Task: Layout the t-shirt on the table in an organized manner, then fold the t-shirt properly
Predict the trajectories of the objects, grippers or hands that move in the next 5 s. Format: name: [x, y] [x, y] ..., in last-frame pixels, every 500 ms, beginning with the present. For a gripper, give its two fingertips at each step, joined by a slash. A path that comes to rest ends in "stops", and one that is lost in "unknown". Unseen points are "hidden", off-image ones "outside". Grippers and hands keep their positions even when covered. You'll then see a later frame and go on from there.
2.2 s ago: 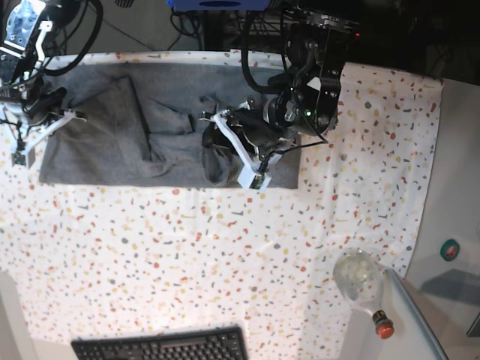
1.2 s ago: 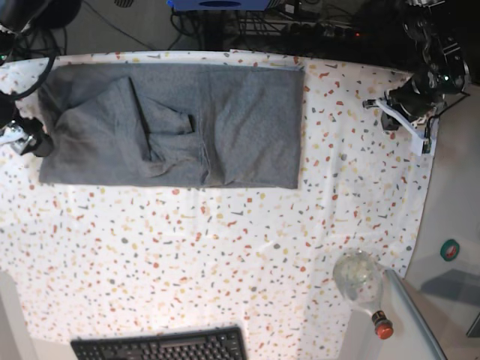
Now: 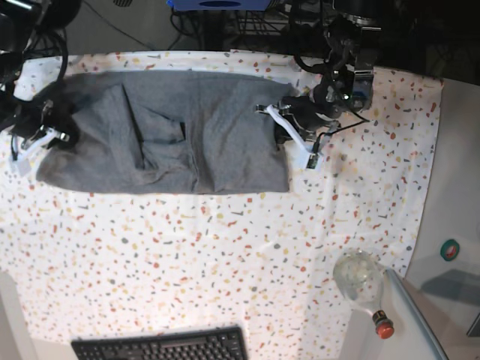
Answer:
gray t-shirt: [169, 133] [179, 143] [188, 151] [188, 150] [189, 150] stops
robot's left gripper: [272, 139]/[272, 139] [242, 164]/[242, 164] [241, 163]/[241, 163] [241, 162]/[241, 162] [265, 159]/[265, 159] [371, 135]/[371, 135] [397, 135]/[397, 135] [400, 139]/[400, 139] [456, 112]/[456, 112] [454, 114]/[454, 114] [432, 120]/[432, 120]
robot's right gripper: [72, 146]/[71, 145] [102, 182]/[100, 181] [174, 170]/[173, 170] [181, 177]/[179, 176] [180, 174]/[178, 173] [179, 168]/[178, 168] [196, 160]/[179, 150] [262, 147]/[236, 144] [155, 176]/[155, 176] [160, 167]/[160, 167] [230, 220]/[230, 220]

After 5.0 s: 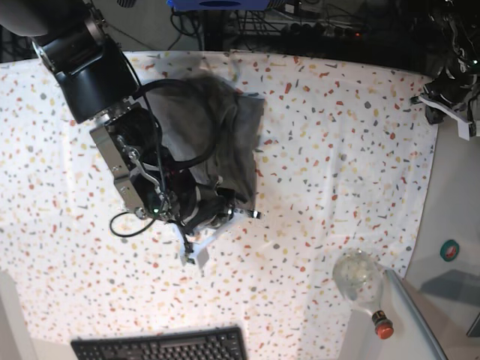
gray t-shirt: [191, 147] [191, 147] [191, 147] [191, 147] [193, 147] [198, 146] [200, 146] stops
robot's left gripper: [432, 120]/[432, 120] [376, 139]/[376, 139] [455, 117]/[455, 117] [451, 114]/[451, 114] [451, 114]/[451, 114] [451, 114]/[451, 114] [385, 137]/[385, 137] [290, 159]/[290, 159] [413, 139]/[413, 139] [367, 158]/[349, 154] [272, 173]/[234, 166]
robot's right gripper: [230, 220]/[230, 220] [193, 151]/[192, 151] [257, 105]/[230, 115] [239, 107]/[214, 119] [241, 117]/[240, 118] [259, 126]/[258, 126] [264, 137]/[263, 137] [271, 134]/[271, 135] [214, 181]/[211, 182] [144, 179]/[143, 179] [144, 165]/[143, 165]

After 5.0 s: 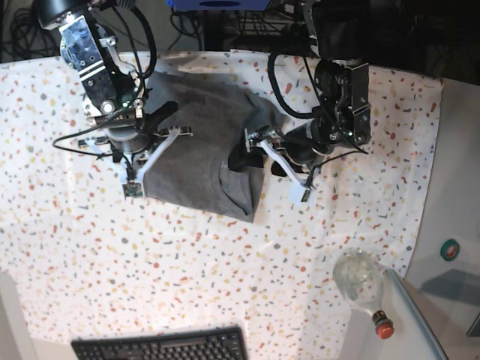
gray t-shirt: [203, 146] [215, 150] [204, 142] [187, 137] [180, 143] [177, 149] [177, 151] stops
robot's left gripper: [272, 173]/[234, 166] [256, 173]/[250, 172] [216, 189]/[215, 183] [187, 178]/[186, 172] [167, 190]/[166, 183] [168, 222]/[163, 173] [253, 260]/[248, 255] [403, 118]/[403, 118] [419, 106]/[419, 106] stops
robot's right gripper: [144, 165]/[143, 165] [84, 173]/[83, 173] [57, 169]/[56, 169] [58, 159]/[57, 159] [60, 160]/[59, 159] [60, 160]/[59, 159] [64, 166]/[63, 166] [198, 212]/[178, 221] [230, 205]/[212, 215] [214, 223]/[214, 223] [206, 225]/[205, 225]

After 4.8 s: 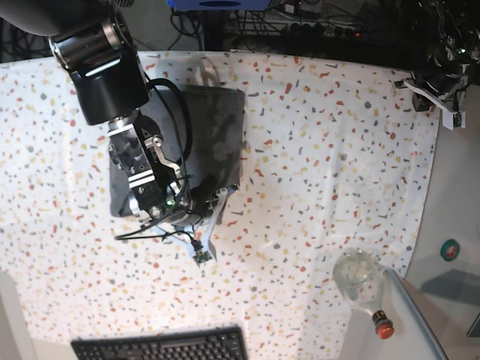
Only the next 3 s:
robot's left gripper: [417, 107]/[417, 107] [417, 107]/[417, 107] [370, 113]/[370, 113] [218, 125]/[218, 125] [240, 123]/[240, 123] [327, 51]/[327, 51] outside
robot's right gripper: [205, 223]/[205, 223] [199, 228]/[198, 228] [175, 251]/[157, 252] [128, 147]/[127, 147] [112, 137]/[111, 137] [36, 45]/[35, 45] outside

